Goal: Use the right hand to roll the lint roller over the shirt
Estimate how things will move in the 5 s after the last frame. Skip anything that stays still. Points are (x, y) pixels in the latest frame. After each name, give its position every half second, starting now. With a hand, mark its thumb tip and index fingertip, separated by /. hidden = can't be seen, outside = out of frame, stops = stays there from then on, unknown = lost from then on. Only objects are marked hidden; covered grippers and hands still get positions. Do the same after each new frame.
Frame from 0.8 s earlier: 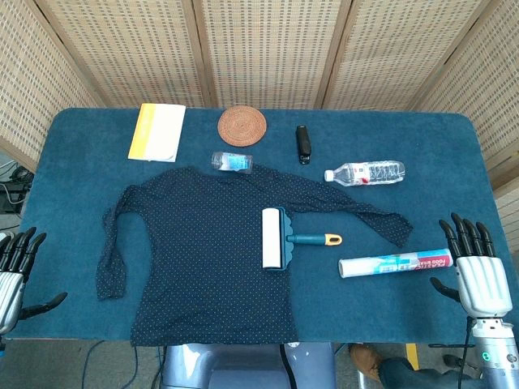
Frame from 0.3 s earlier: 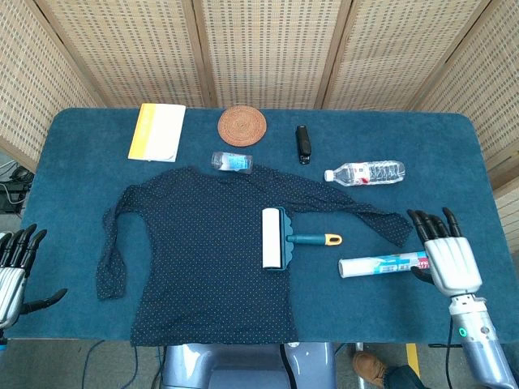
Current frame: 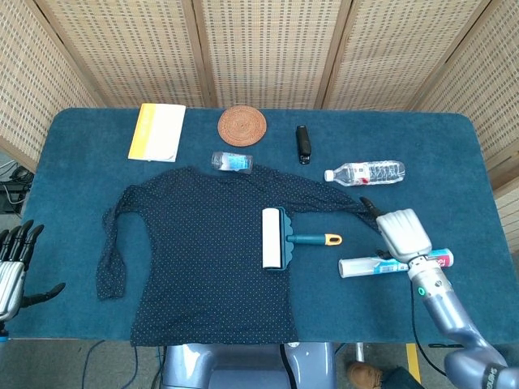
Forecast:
teal lint roller with white roll: (289, 239) (289, 239) (289, 239) (288, 239) (285, 236) (287, 212) (282, 212) (268, 232) (252, 256) (246, 267) (277, 233)
left robot hand: (65, 284)/(44, 225) (64, 282)/(43, 223) (63, 280)/(41, 221) (62, 278)/(39, 220) (61, 277)/(38, 219) (60, 275)/(37, 218) (61, 274)/(38, 217) (62, 275)/(40, 218) (64, 276)/(43, 219) stops
right robot hand: (378, 252)/(361, 198) (342, 251)/(329, 212) (318, 248)/(308, 222) (311, 245)/(303, 226) (307, 237)/(297, 224) (310, 193)/(300, 197) (303, 186)/(293, 194) (287, 204)/(278, 213) (270, 226)/(261, 235) (260, 234)/(252, 244) (293, 204)/(285, 212)

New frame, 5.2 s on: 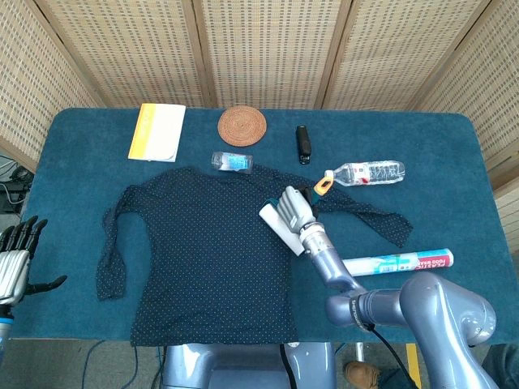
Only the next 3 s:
teal lint roller with white roll: (292, 219) (274, 236) (247, 265) (244, 271) (281, 232) (305, 218) (306, 220)
right robot hand: (309, 190)/(301, 199) (290, 209)/(283, 218) (260, 236)/(253, 245) (256, 243)/(249, 252) (295, 207)/(289, 216) (321, 194)/(314, 203) (340, 187)/(294, 176)

